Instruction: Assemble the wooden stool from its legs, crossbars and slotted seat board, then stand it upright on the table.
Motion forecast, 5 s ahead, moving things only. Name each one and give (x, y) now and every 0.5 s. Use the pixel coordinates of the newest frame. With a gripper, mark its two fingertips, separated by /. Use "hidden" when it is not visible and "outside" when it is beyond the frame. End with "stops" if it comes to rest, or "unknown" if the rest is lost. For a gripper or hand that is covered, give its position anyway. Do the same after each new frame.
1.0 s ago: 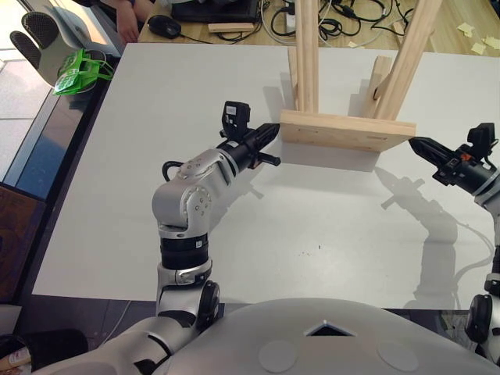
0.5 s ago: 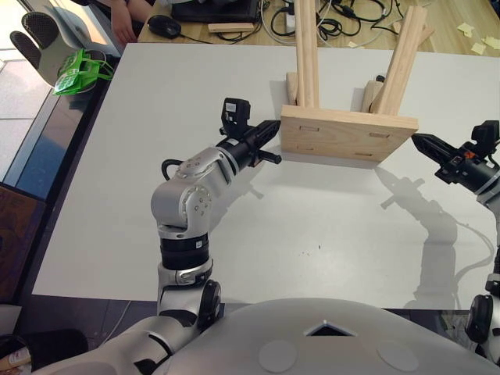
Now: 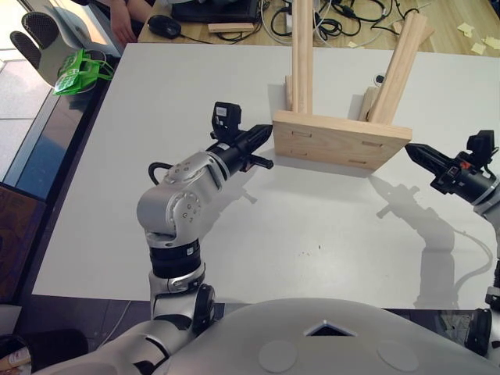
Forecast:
wooden stool: (342, 112) (337, 123) stops
left gripper: (271, 125)/(273, 128) (264, 143)/(266, 146) (265, 147)/(266, 150) (262, 151)/(263, 154) (251, 156)/(253, 158) (263, 166)/(264, 169) stops
right gripper: (405, 147)/(406, 144) (400, 166)/(402, 163) (402, 165)/(404, 162) (403, 167)/(404, 164) (407, 173)/(409, 170) (404, 171)/(406, 168) (396, 175)/(397, 172) (387, 178)/(388, 175) (377, 182)/(379, 179) stops

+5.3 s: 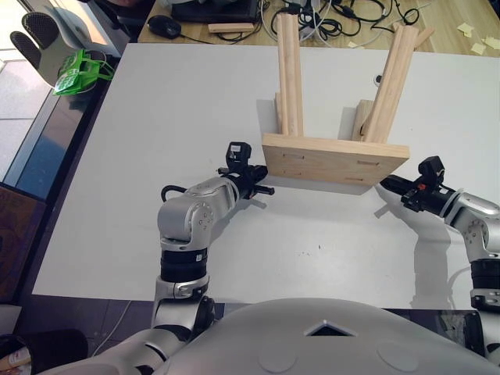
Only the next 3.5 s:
wooden stool: (336, 127) (340, 119) (344, 104) (344, 84) (341, 69) (339, 67) (339, 73) (339, 78)
left gripper: (266, 166)/(267, 169) (267, 160)/(269, 164) (265, 145)/(267, 148) (260, 121)/(262, 124) (251, 94)/(254, 97) (250, 76)/(252, 78) (256, 65)/(258, 68) (261, 55)/(263, 57)
right gripper: (380, 183)/(381, 179) (387, 174)/(388, 170) (393, 162)/(396, 158) (402, 140)/(404, 136) (409, 117)/(411, 113) (410, 107)/(412, 103) (407, 105)/(409, 102) (405, 103)/(407, 100)

